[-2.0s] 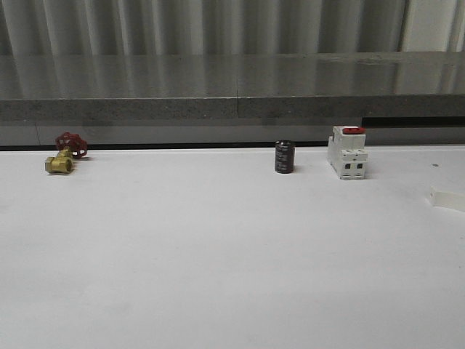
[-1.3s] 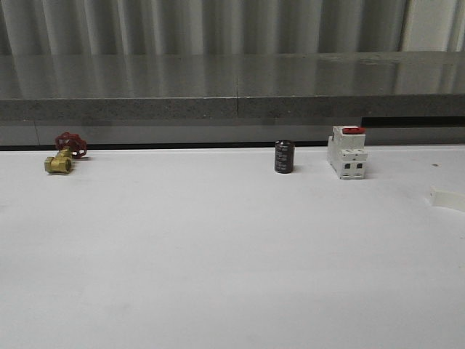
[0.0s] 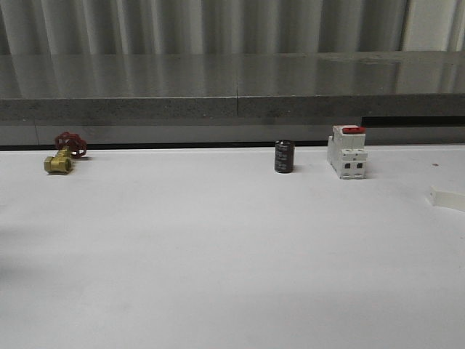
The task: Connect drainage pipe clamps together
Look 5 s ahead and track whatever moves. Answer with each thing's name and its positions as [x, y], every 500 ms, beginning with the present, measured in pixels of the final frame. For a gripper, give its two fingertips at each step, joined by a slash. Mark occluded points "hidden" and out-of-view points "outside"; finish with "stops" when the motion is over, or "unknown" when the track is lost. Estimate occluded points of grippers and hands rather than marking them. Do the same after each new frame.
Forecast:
white half-ring pipe clamp: hidden hidden hidden hidden [7, 161] [64, 161] [137, 196] [161, 223] stops
robot's left gripper: outside outside outside outside outside [13, 165]/[26, 163] [110, 211]/[123, 209] [116, 211]/[147, 207] [112, 159]/[115, 159] [24, 70]/[24, 70] outside

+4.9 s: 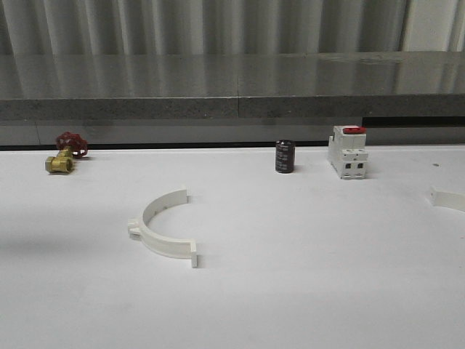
white half-ring pipe clamp: [449, 199] [449, 199] [449, 199] [449, 199] [449, 199] [449, 199] [449, 199] [452, 197] [438, 196] [374, 184] [304, 197]
robot's right gripper: outside outside outside outside outside outside outside outside outside [402, 190]/[420, 191] [318, 189]/[335, 188]

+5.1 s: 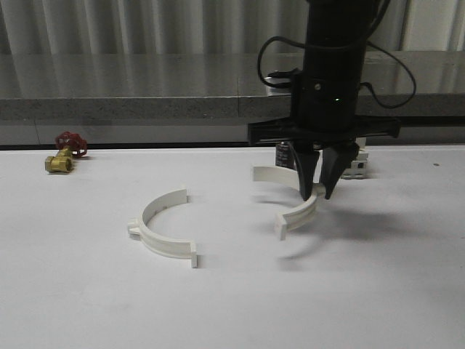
white half-ring pipe clamp: [290, 201] [251, 214] [231, 225] [222, 225] stops
robot's right gripper: [307, 195]/[323, 194] [266, 208]/[282, 207] [248, 217]/[263, 216] [231, 216]/[257, 216] [229, 193]/[255, 193] [307, 155]/[307, 155] outside outside outside outside outside

